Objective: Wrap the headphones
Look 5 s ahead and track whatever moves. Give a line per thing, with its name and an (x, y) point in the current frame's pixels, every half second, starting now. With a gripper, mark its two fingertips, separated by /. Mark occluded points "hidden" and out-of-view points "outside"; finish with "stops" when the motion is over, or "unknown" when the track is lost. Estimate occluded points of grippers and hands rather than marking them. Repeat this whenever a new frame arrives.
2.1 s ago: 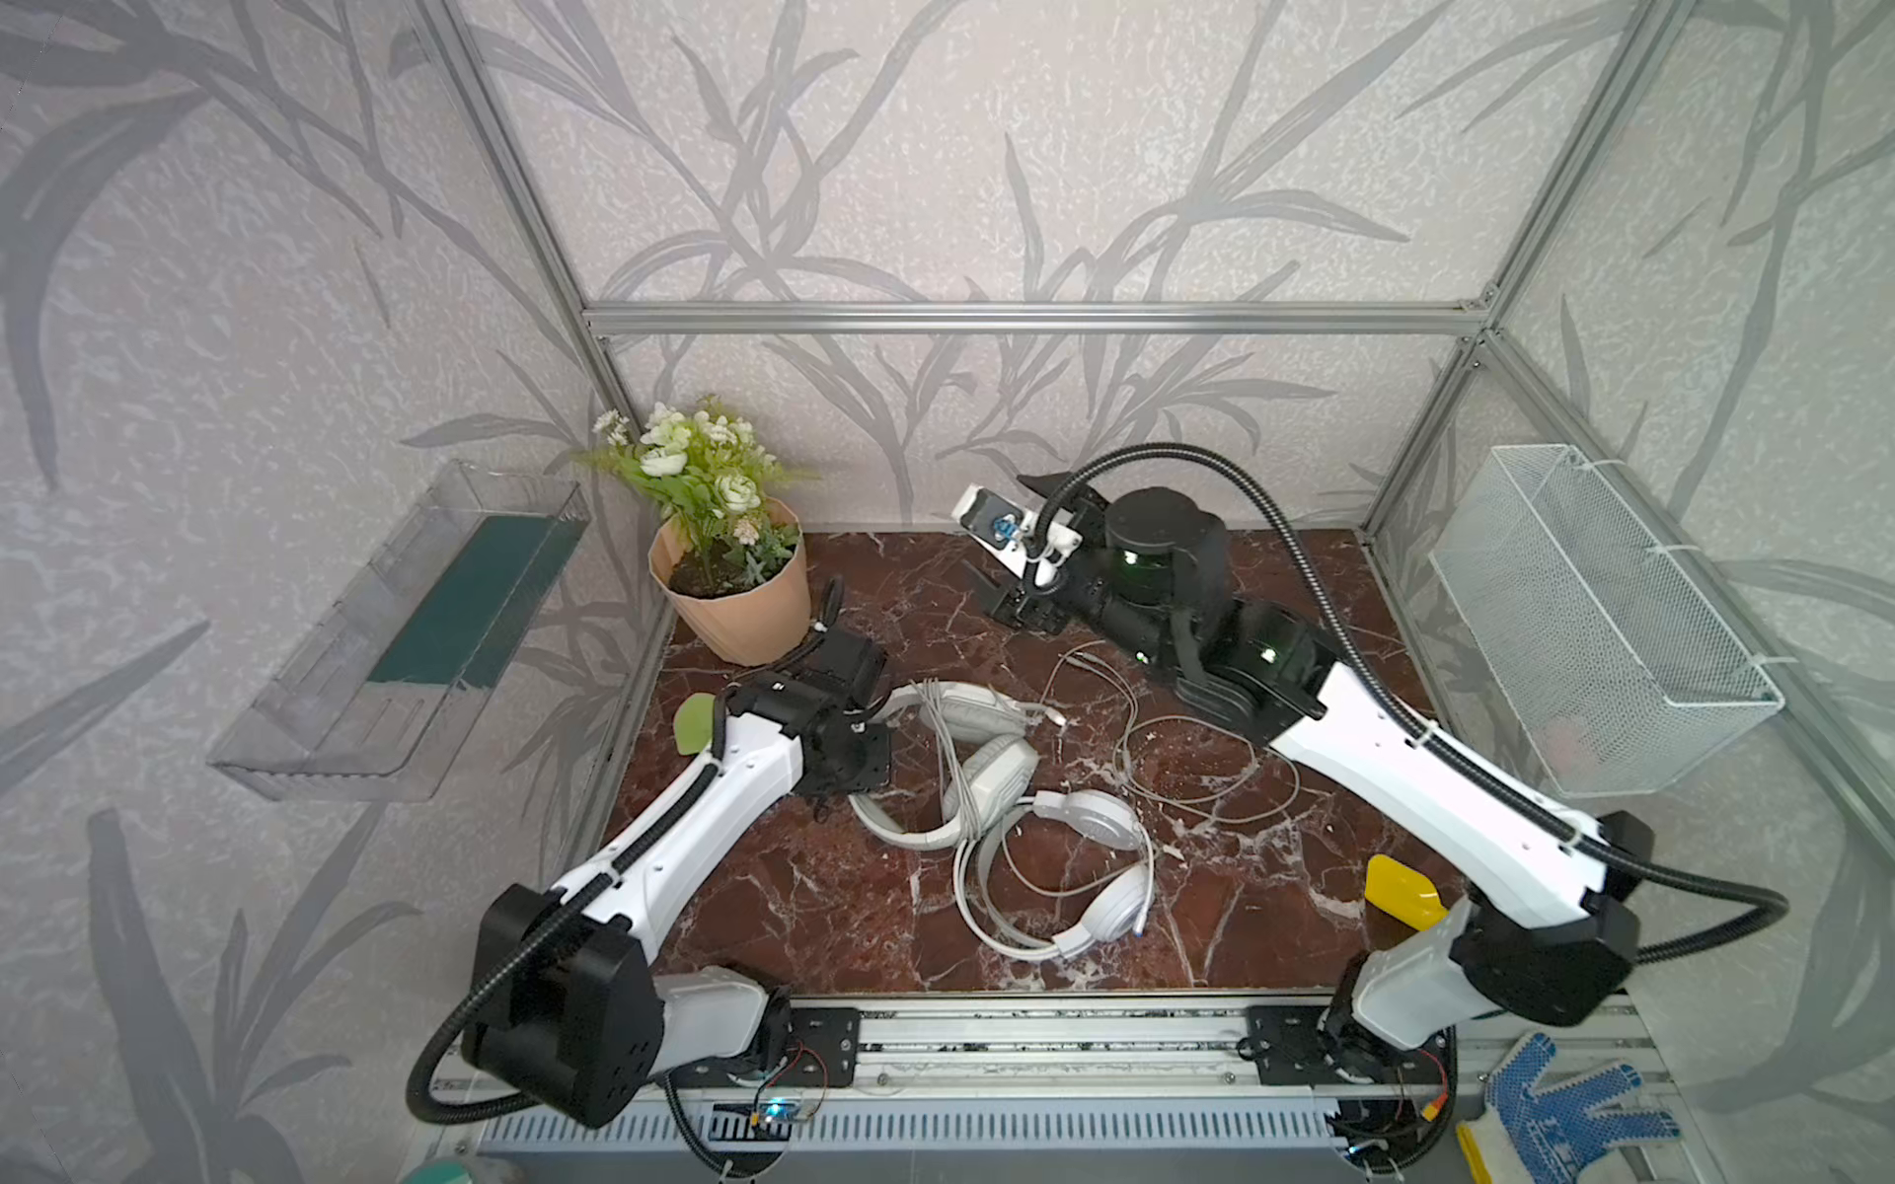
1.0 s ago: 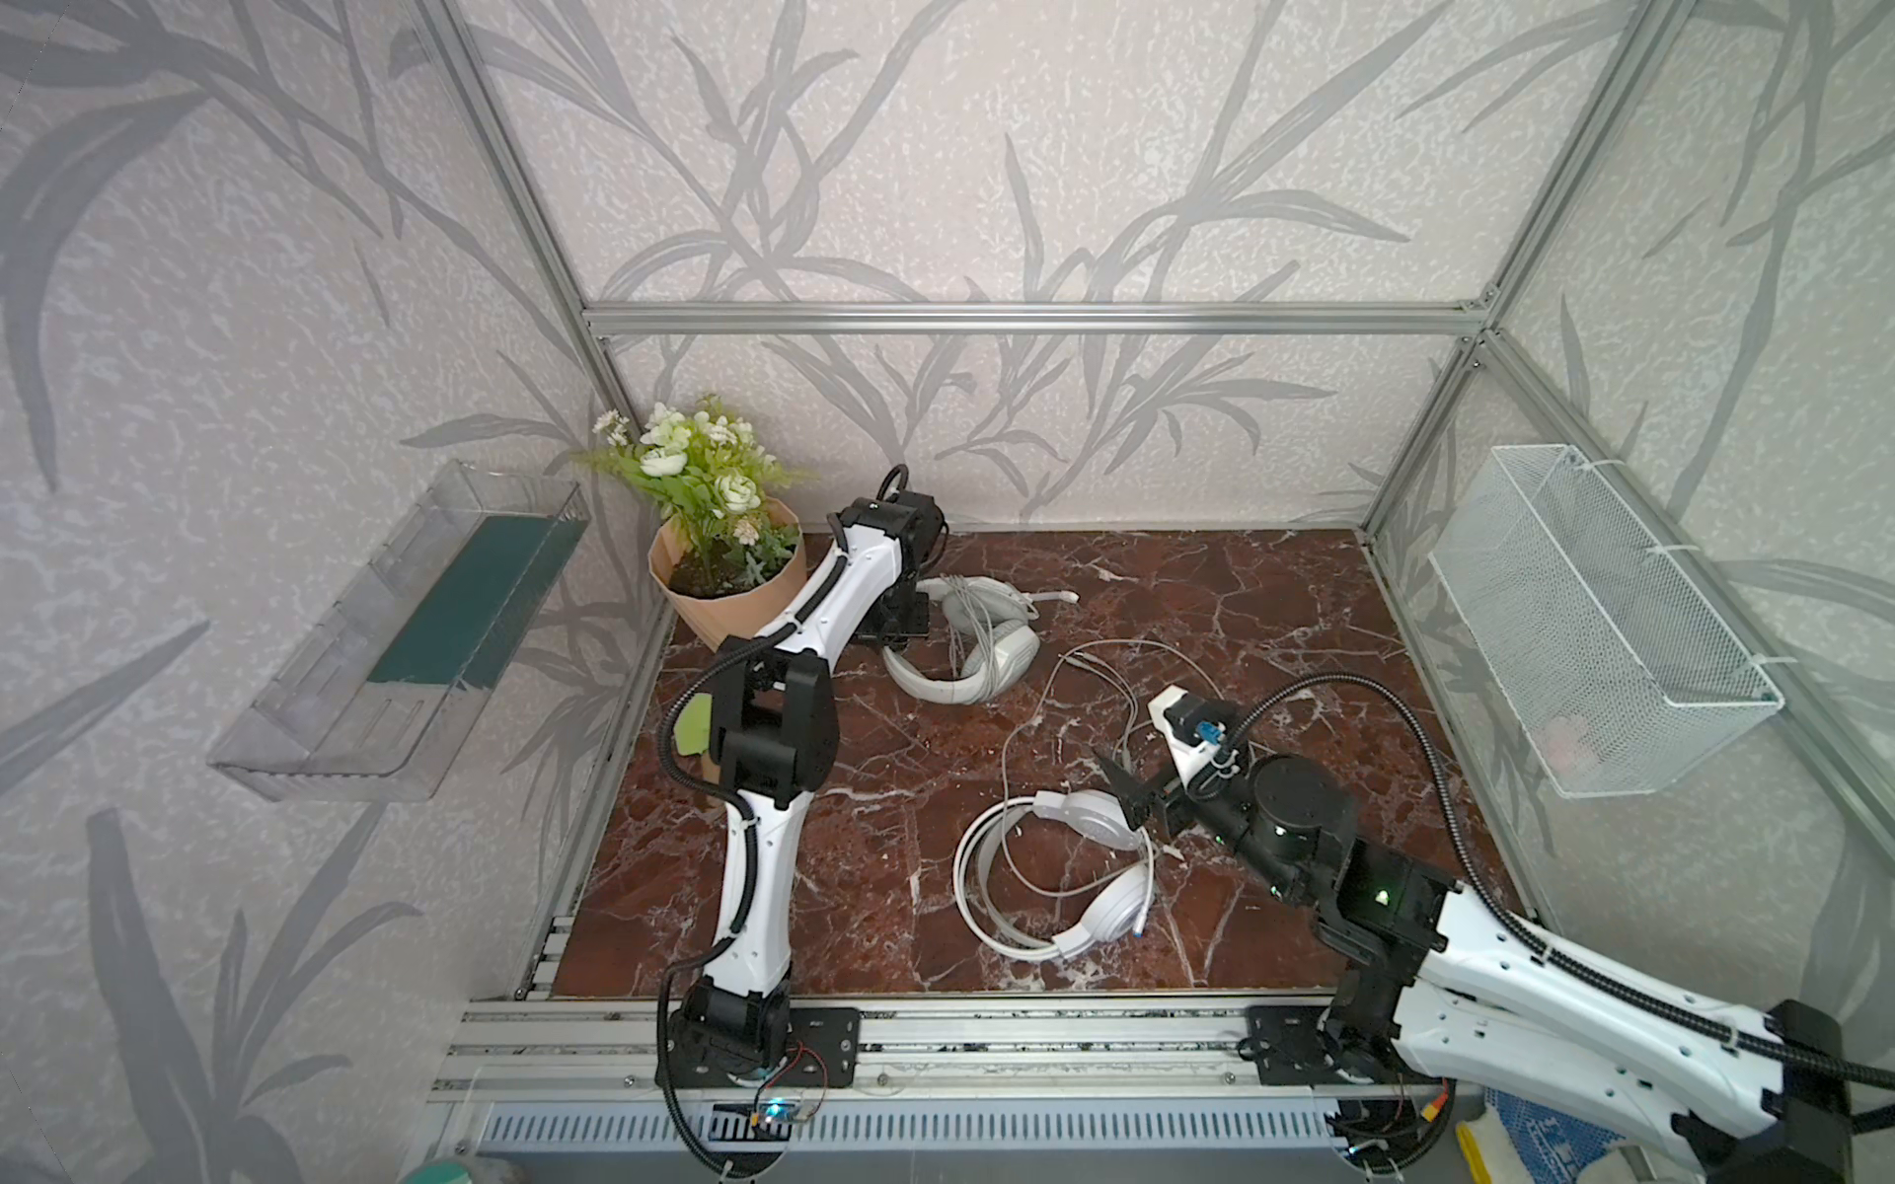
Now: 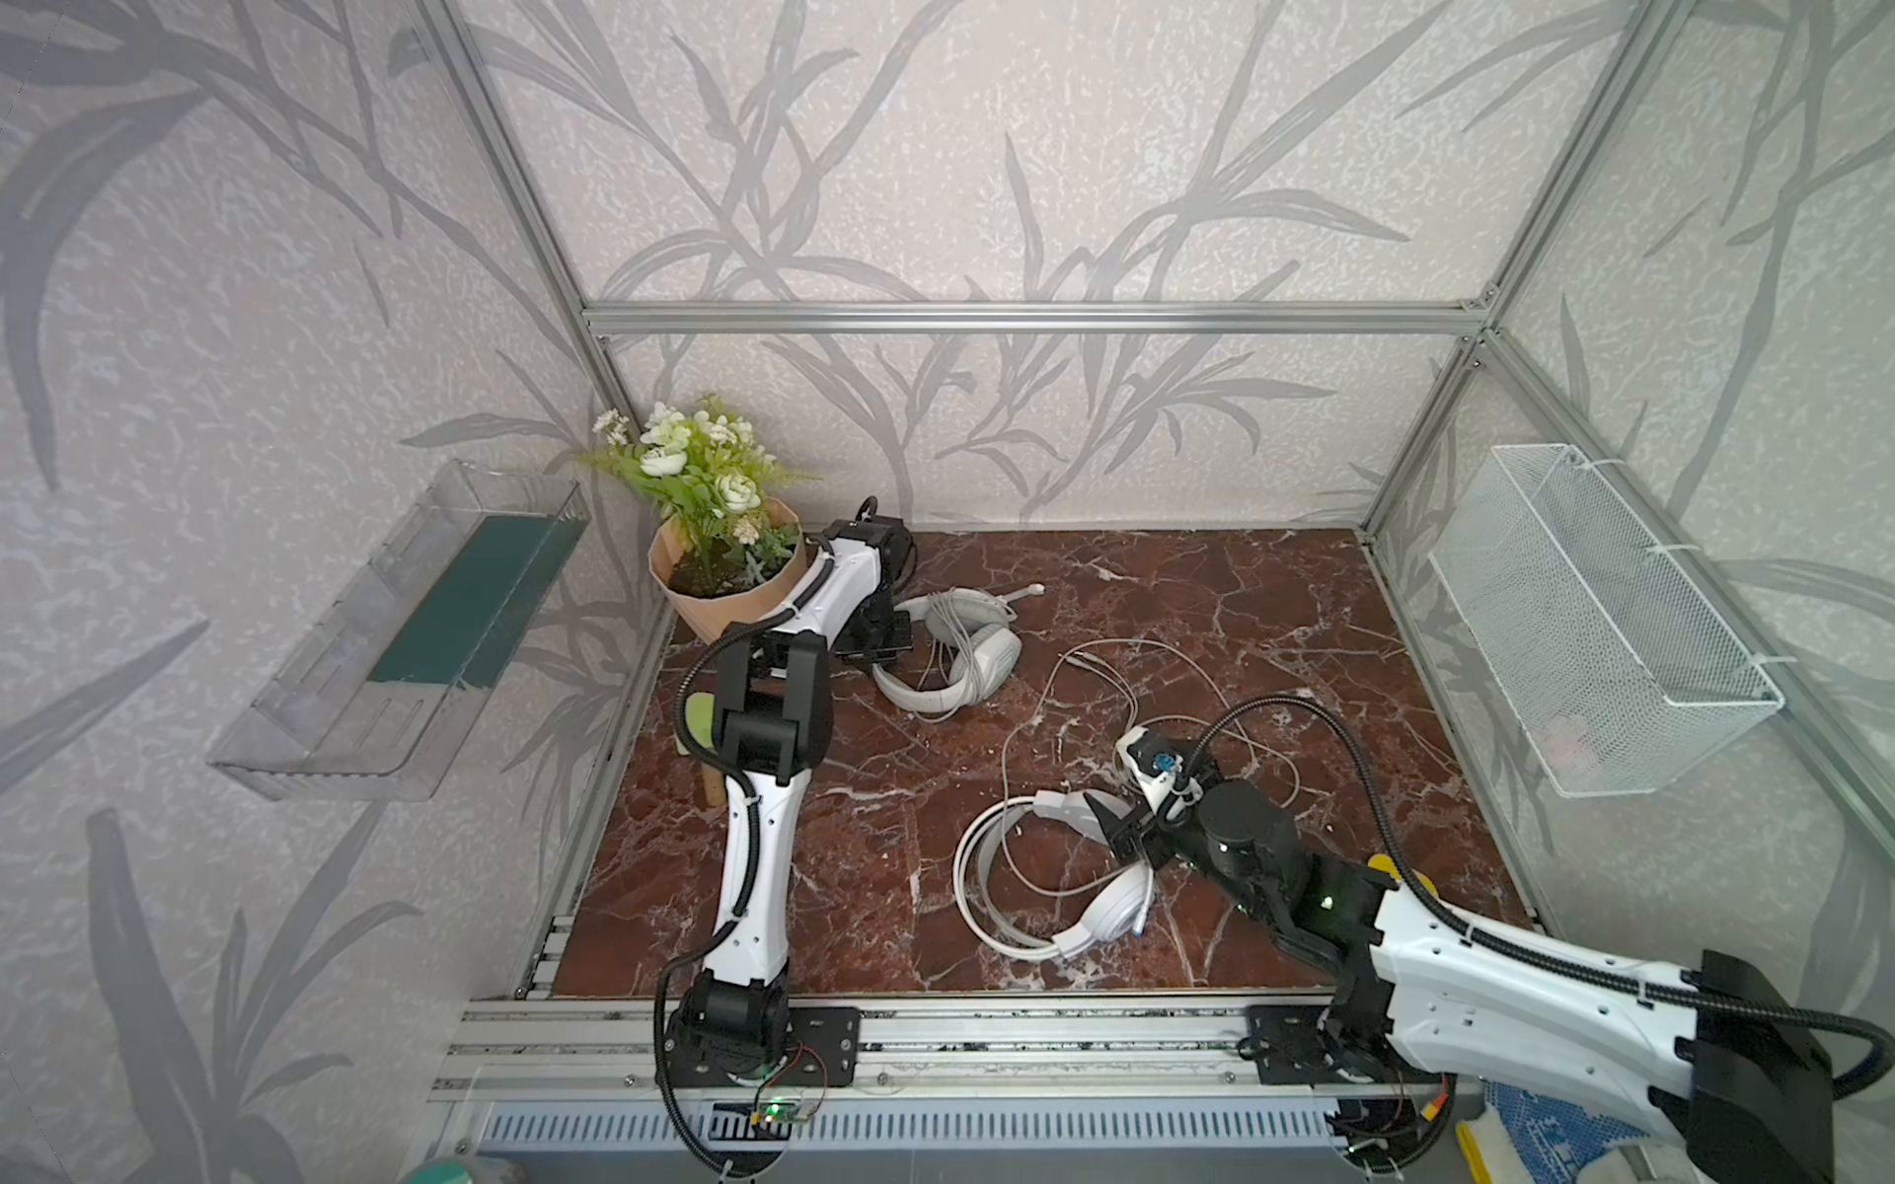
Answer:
left gripper: (868, 654)/(891, 651) (848, 664)/(897, 655) (842, 685)/(897, 657) (869, 825)/(914, 785) (917, 884)/(961, 845) (933, 891)/(982, 864) (941, 891)/(995, 879) stops
right gripper: (1087, 799)/(1122, 855) (1094, 798)/(1128, 855) (1118, 777)/(1140, 838) stops

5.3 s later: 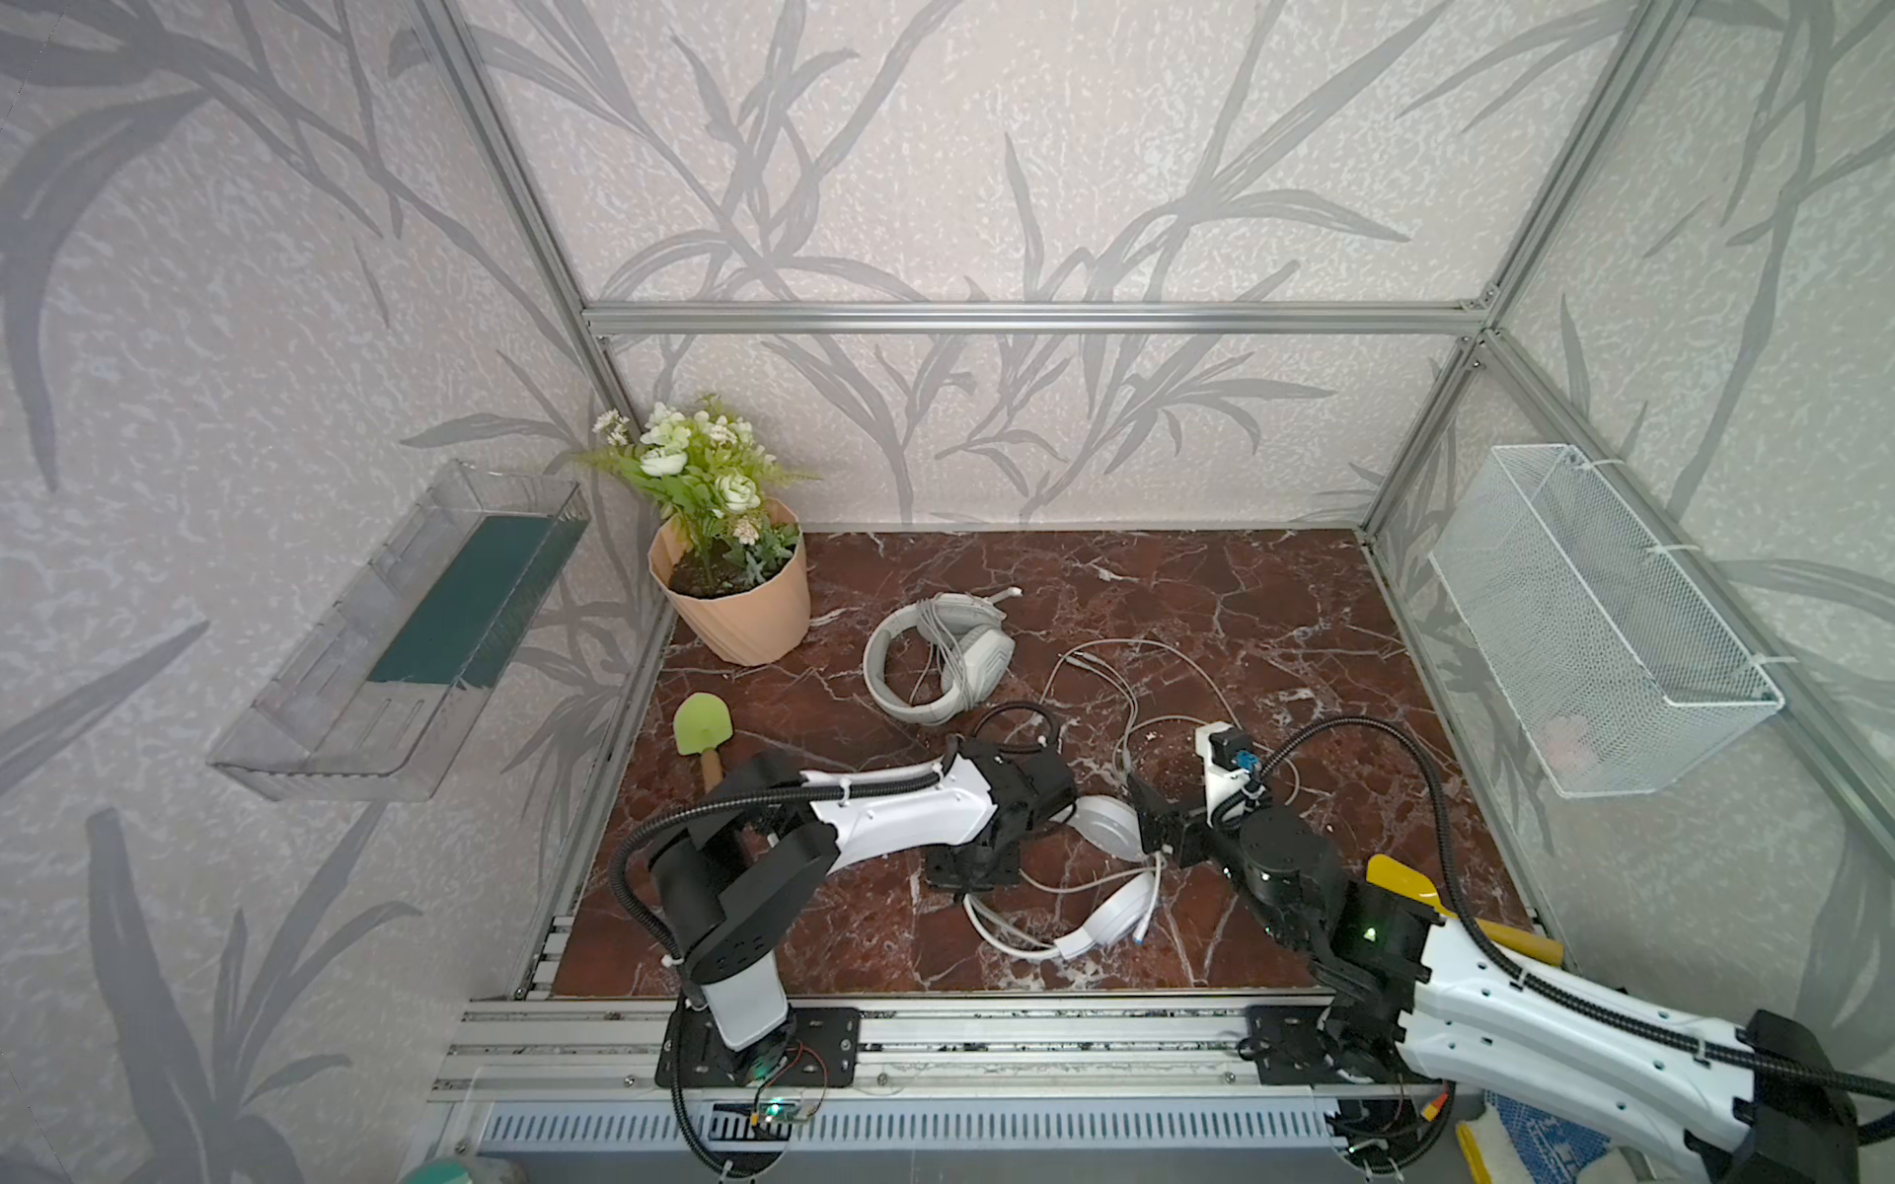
white headphones: (1063, 873) (1024, 850) (989, 861) (966, 867) (945, 874) (949, 888) (949, 884) (952, 873) (960, 866) (962, 834) (963, 831)
left gripper: (959, 882)/(980, 882) (924, 841)/(944, 844) (884, 846)/(904, 845) (856, 852)/(875, 846) (829, 859)/(847, 847) (832, 867)/(850, 855) (832, 865)/(850, 853) (835, 859)/(853, 848) (838, 853)/(856, 842) (826, 814)/(844, 805) (827, 813)/(845, 804)
right gripper: (1131, 778)/(1149, 841) (1170, 761)/(1181, 829) (1132, 774)/(1145, 839) (1086, 793)/(1100, 851) (1039, 810)/(1055, 859) (1013, 780)/(1029, 809) (1044, 718)/(1053, 731) (1069, 666)/(1078, 681) stops

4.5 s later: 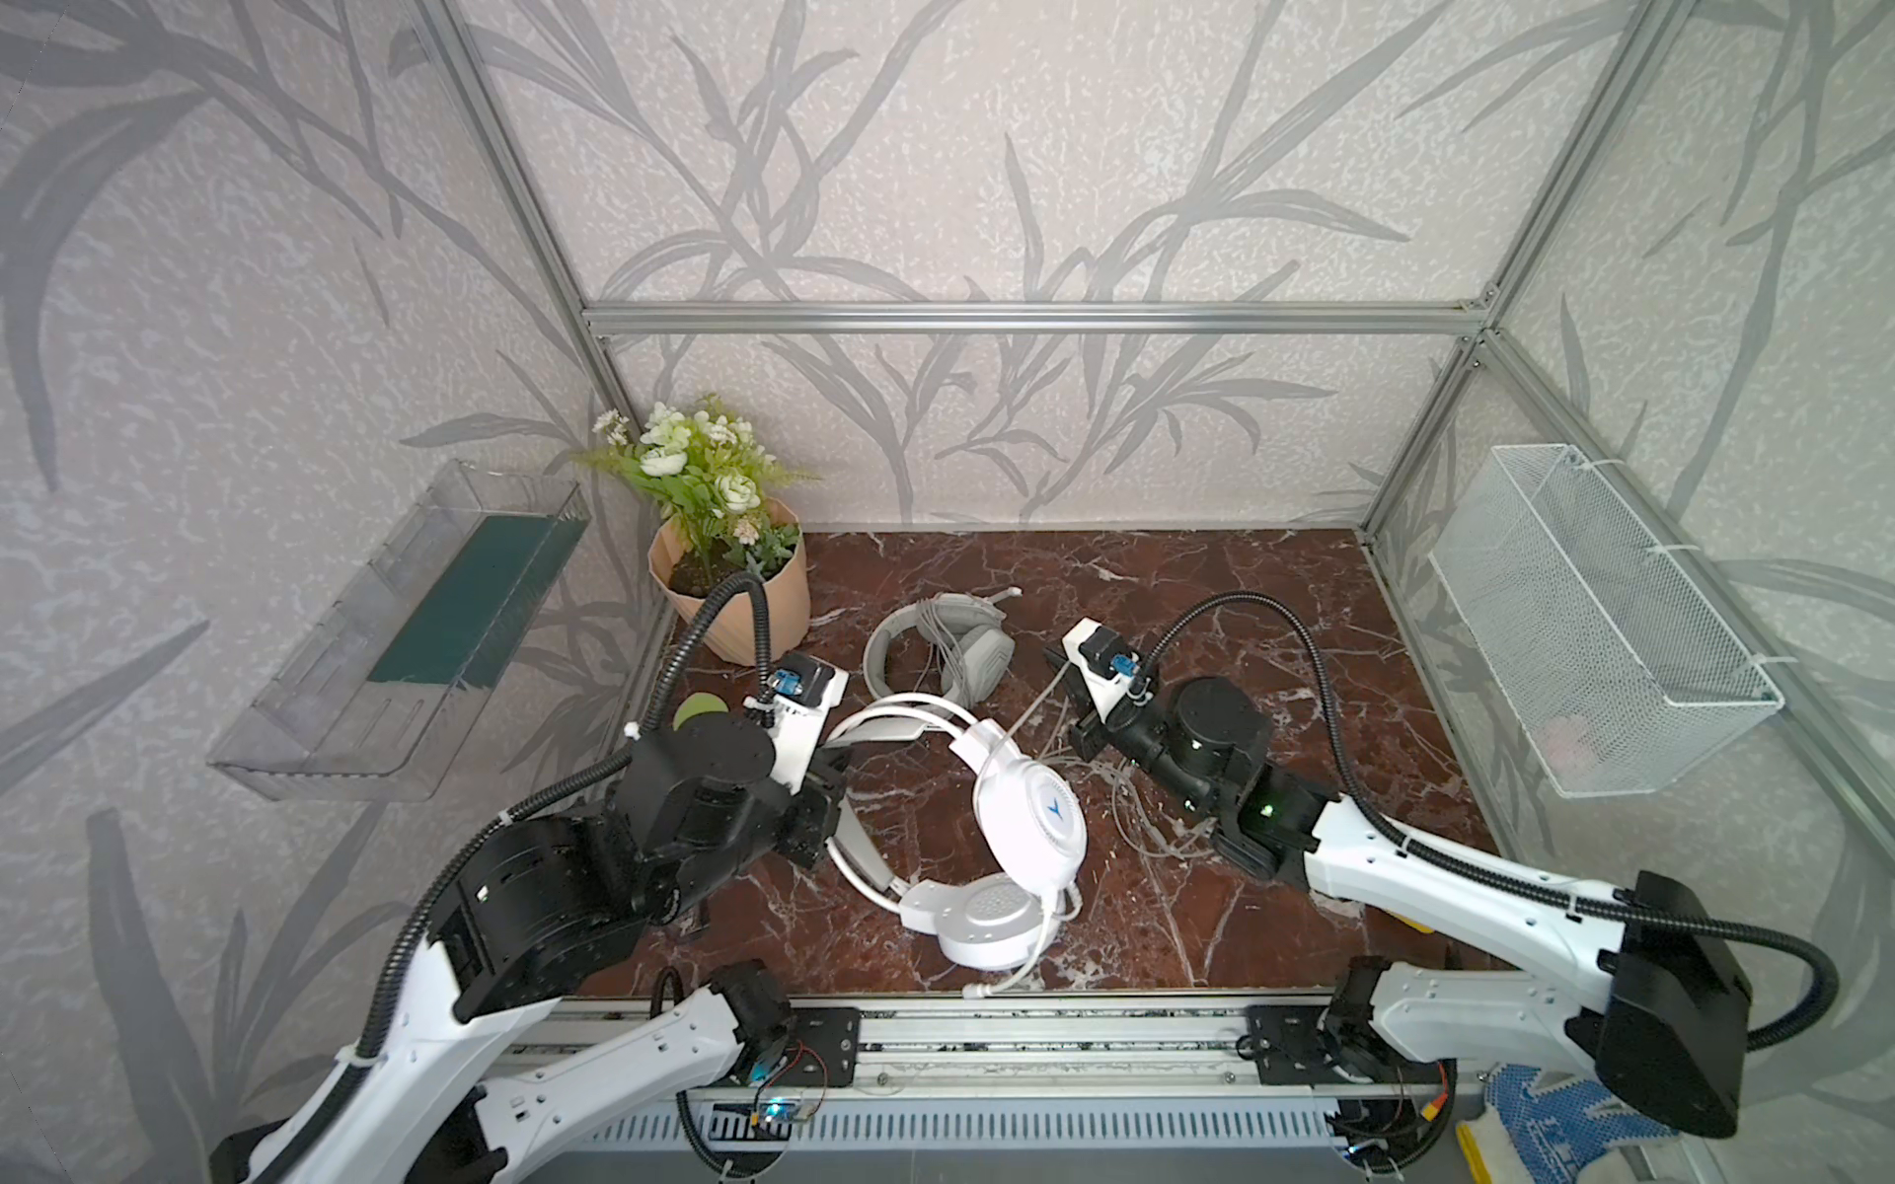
white headphones: (962, 835) (963, 831) (983, 813) (999, 749) (986, 672) (969, 653) (951, 634) (931, 616) (920, 590) (911, 568) (903, 584)
left gripper: (826, 814)/(844, 805) (827, 813)/(845, 804) (845, 797)/(863, 789) (859, 754)/(877, 745) (844, 707)/(862, 699) (825, 693)/(843, 684) (804, 679)/(821, 670) (783, 667)/(801, 658) (782, 646)/(800, 637) (793, 625)/(811, 616) (799, 635)/(817, 626)
right gripper: (1057, 669)/(1066, 684) (1060, 665)/(1069, 680) (1056, 674)/(1065, 688) (1051, 717)/(1060, 729) (1051, 752)/(1060, 764) (1036, 757)/(1045, 769) (1030, 764)/(1039, 776) (1035, 773)/(1043, 785) (1015, 803)/(1024, 814) (970, 894)/(979, 906) (952, 987)/(960, 999)

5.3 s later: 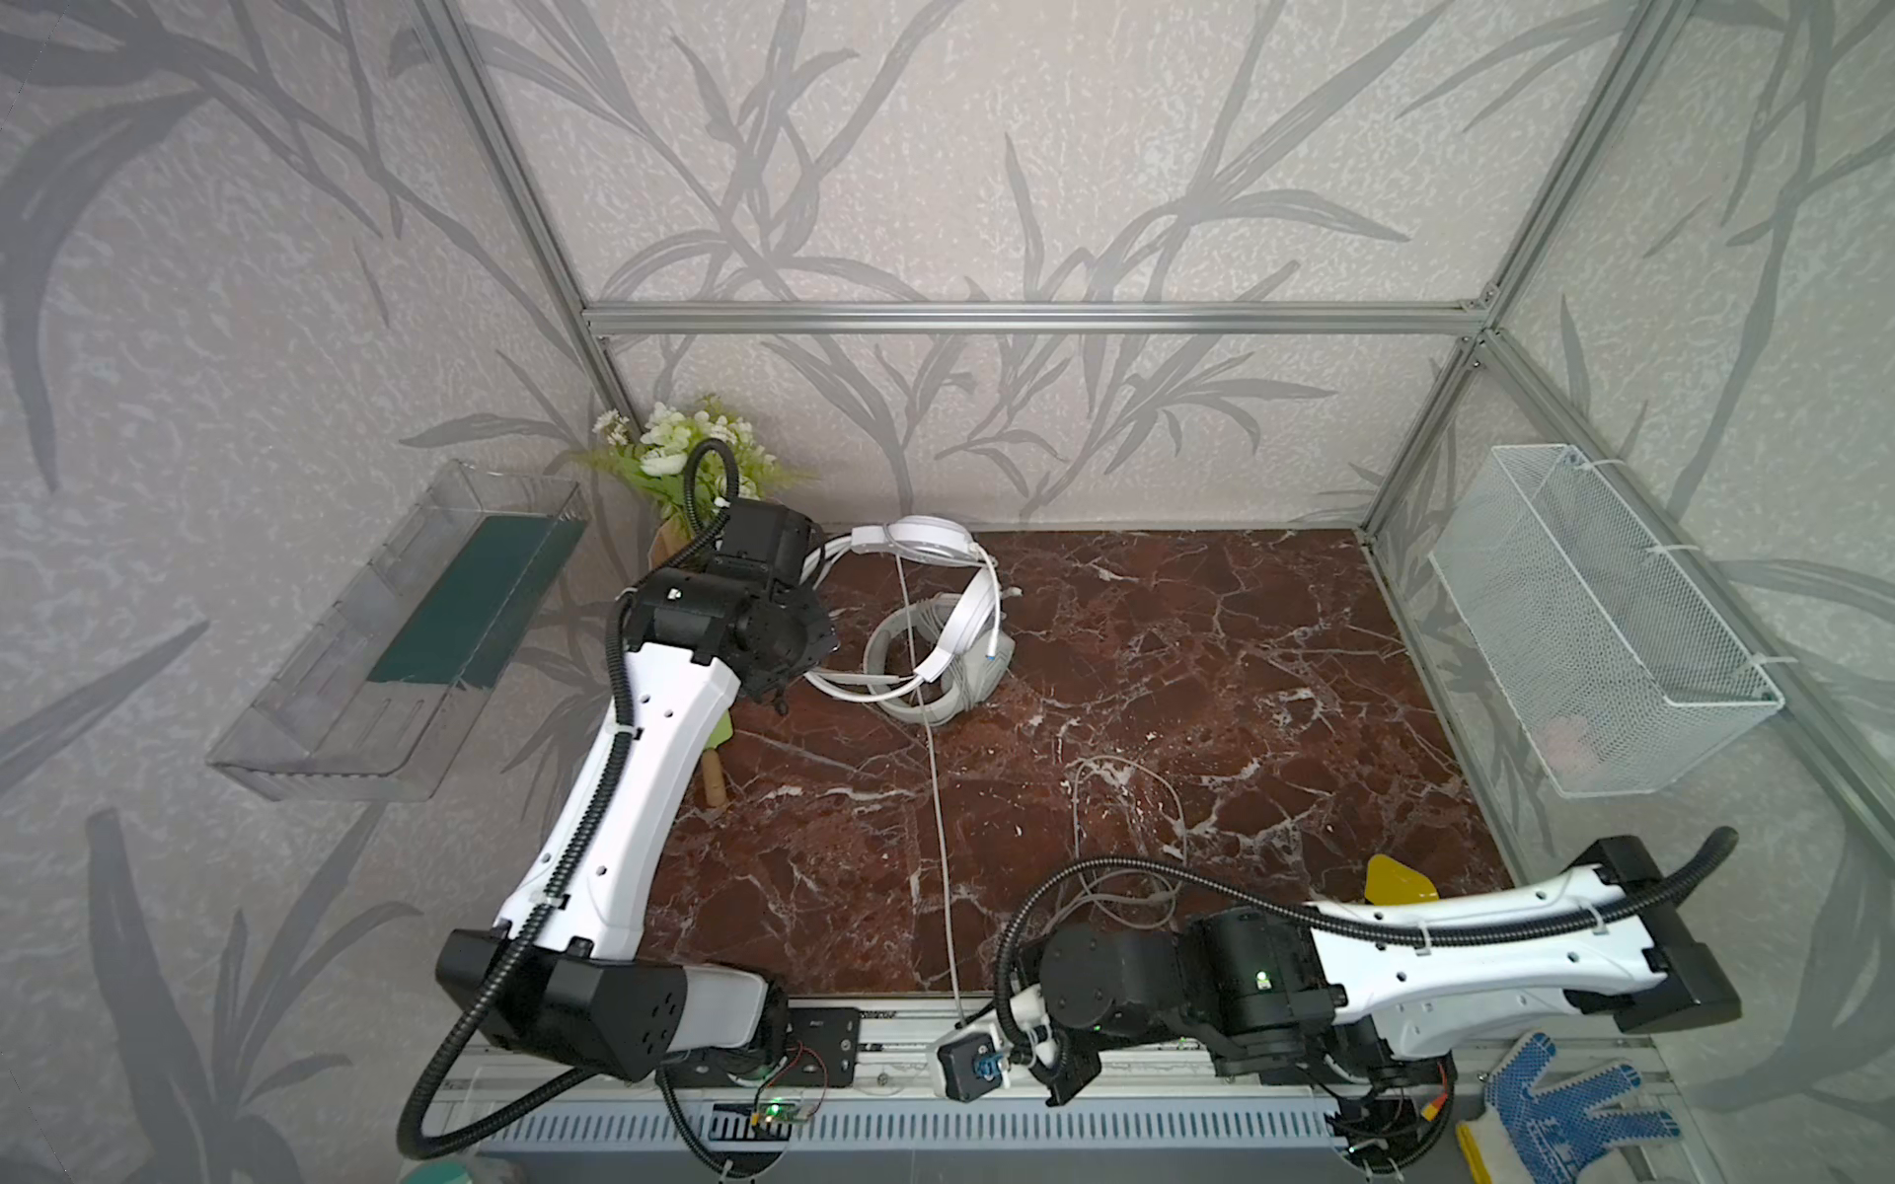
white headphones: (903, 607) (924, 702) (943, 759) (964, 803) (979, 830) (987, 840) (989, 835) (991, 818) (985, 789) (982, 762) (977, 718)
left gripper: (802, 654)/(820, 645) (820, 734)/(838, 725) (839, 772)/(857, 765) (857, 804)/(875, 798) (870, 825)/(888, 819) (873, 830)/(891, 824) (873, 824)/(891, 818) (869, 813)/(887, 807) (857, 793)/(875, 787) (850, 775)/(868, 768) (841, 745)/(859, 736)
right gripper: (953, 1012)/(962, 1024) (959, 980)/(968, 992) (951, 880)/(960, 892) (939, 810)/(948, 822) (939, 736)/(948, 748) (971, 667)/(980, 679) (1004, 625)/(1013, 637) (1004, 627)/(1013, 639) (1004, 633)/(1013, 645) (1007, 655)/(1016, 667) (1015, 702)/(1024, 714)

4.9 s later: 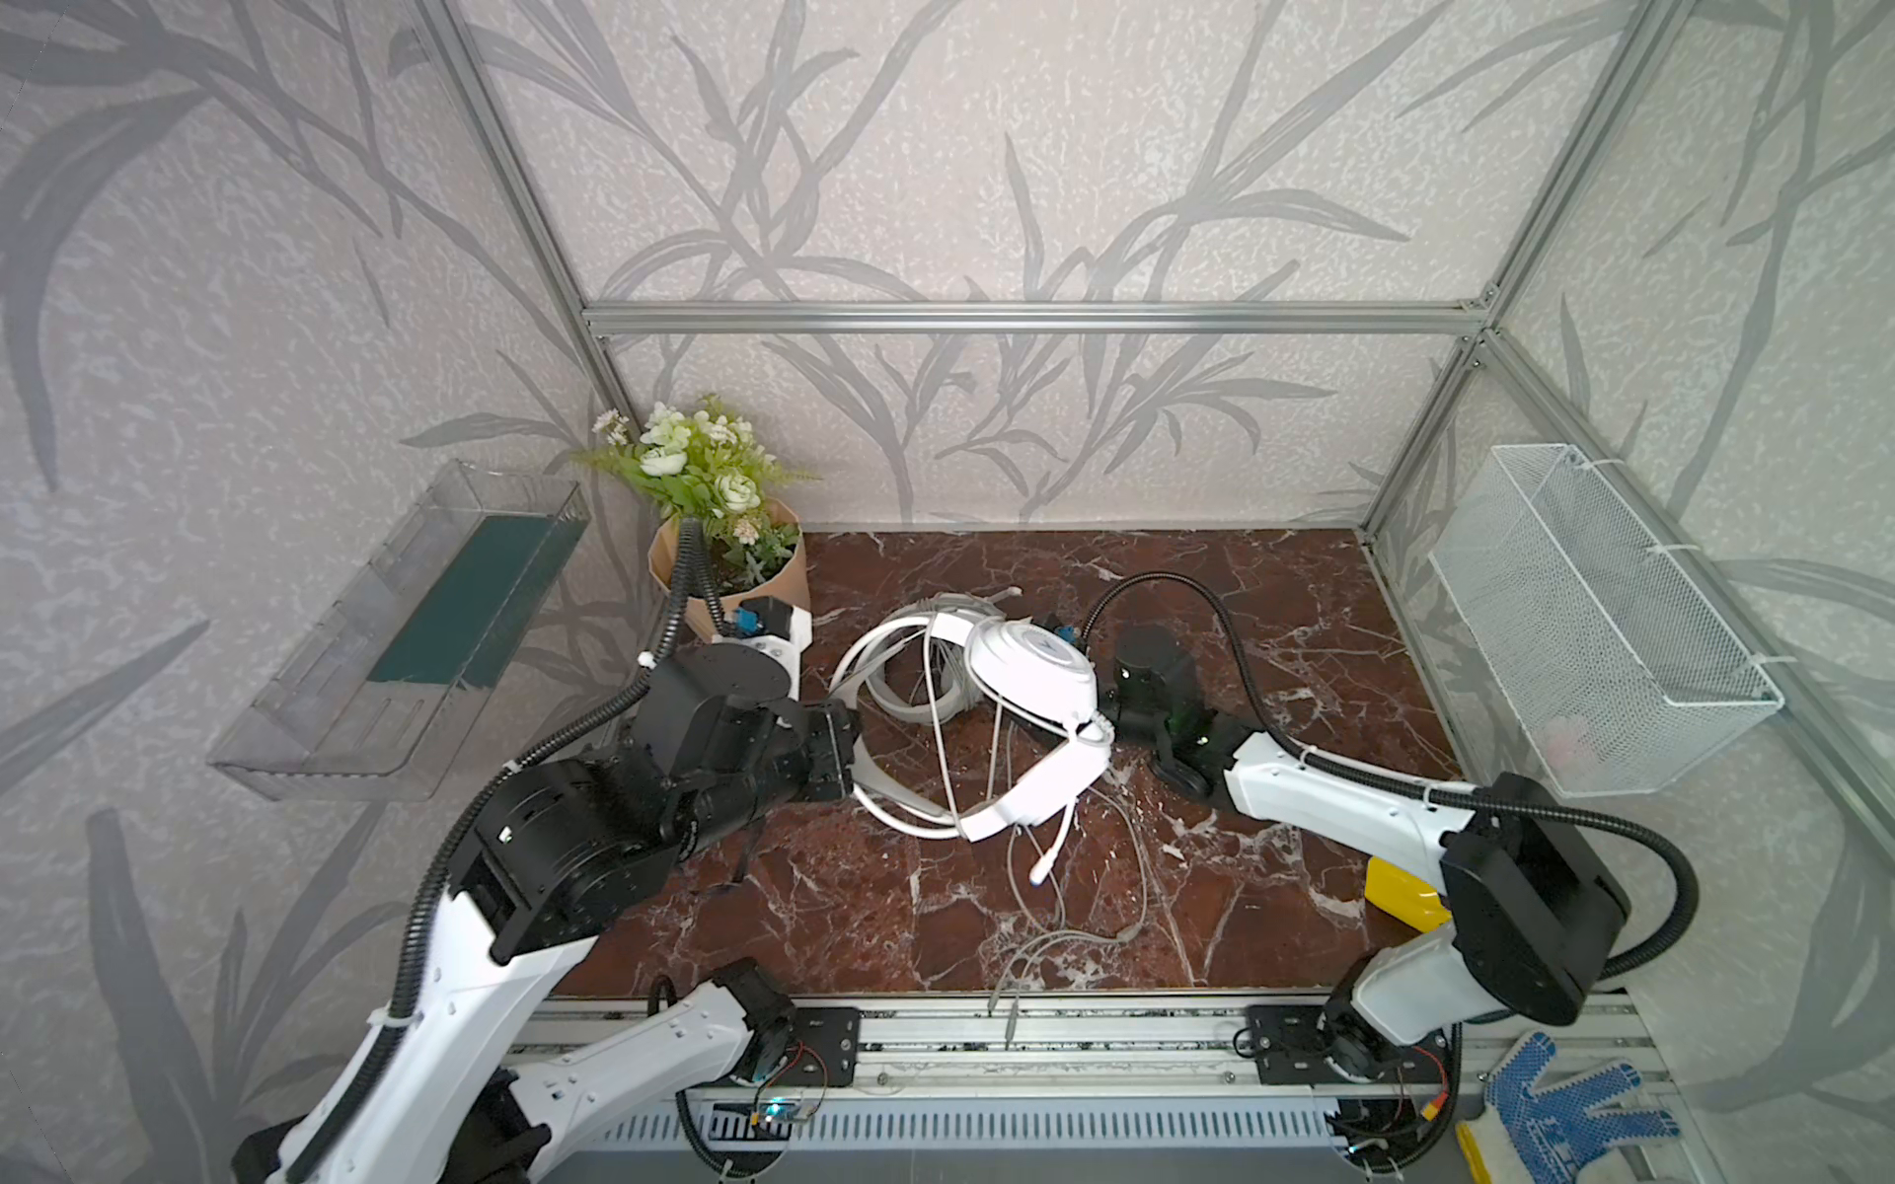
white headphones: (977, 722) (976, 700) (974, 678) (974, 672) (974, 663) (965, 657) (956, 654) (953, 651) (947, 642) (936, 629) (927, 650)
left gripper: (841, 749)/(859, 740) (842, 731)/(860, 722) (844, 713)/(862, 704) (841, 707)/(859, 699) (844, 702)/(862, 693) (838, 696)/(856, 687) (829, 693)/(847, 684) (826, 690)/(844, 681) stops
right gripper: (1019, 693)/(1027, 704) (1002, 741)/(1011, 753) (986, 790)/(995, 802) (989, 796)/(998, 808) (995, 802)/(1004, 814) (1010, 820)/(1019, 832) (992, 817)/(1001, 829) (989, 814)/(998, 826) (992, 823)/(1001, 835) (952, 912)/(961, 924) (948, 957)/(957, 969)

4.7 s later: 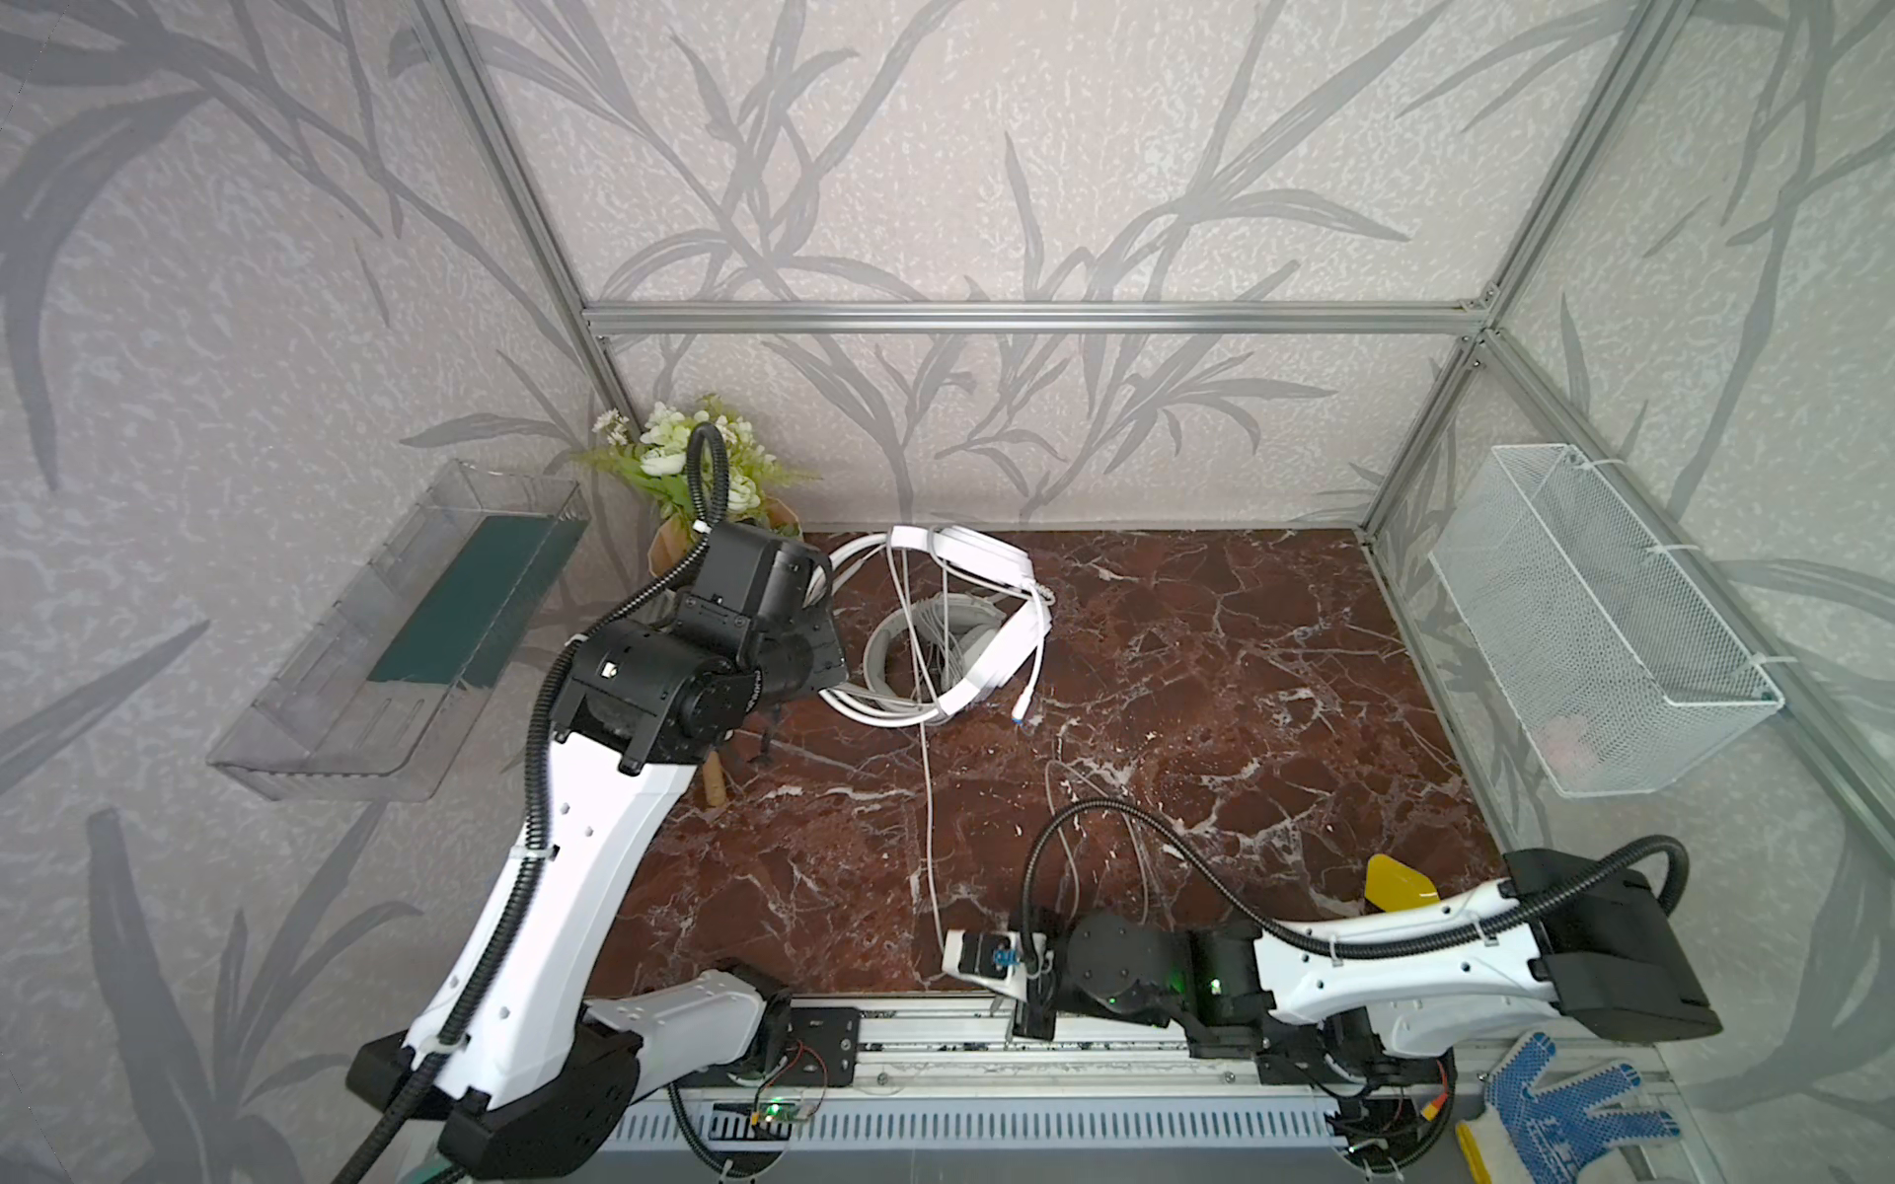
white headphones: (933, 625) (924, 663) (920, 702) (900, 675) (906, 722) (917, 756) (929, 777) (932, 778) (936, 781) (946, 794) (960, 802)
left gripper: (814, 669)/(832, 660) (811, 696)/(829, 687) (813, 728)/(831, 719) (791, 713)/(808, 704) (802, 749)/(819, 741) (813, 774)/(831, 765) (825, 789)/(843, 780) (826, 790)/(844, 781) (826, 793)/(844, 784) (840, 800)/(857, 794) (851, 805)/(869, 799)
right gripper: (939, 941)/(947, 953) (953, 965)/(962, 977) (949, 950)/(958, 962) (942, 992)/(951, 1003) (939, 961)/(948, 973) (950, 862)/(958, 874) (945, 811)/(954, 823) (965, 808)/(974, 820) (971, 826)/(980, 838) (949, 771)/(958, 783) (939, 735)/(948, 747)

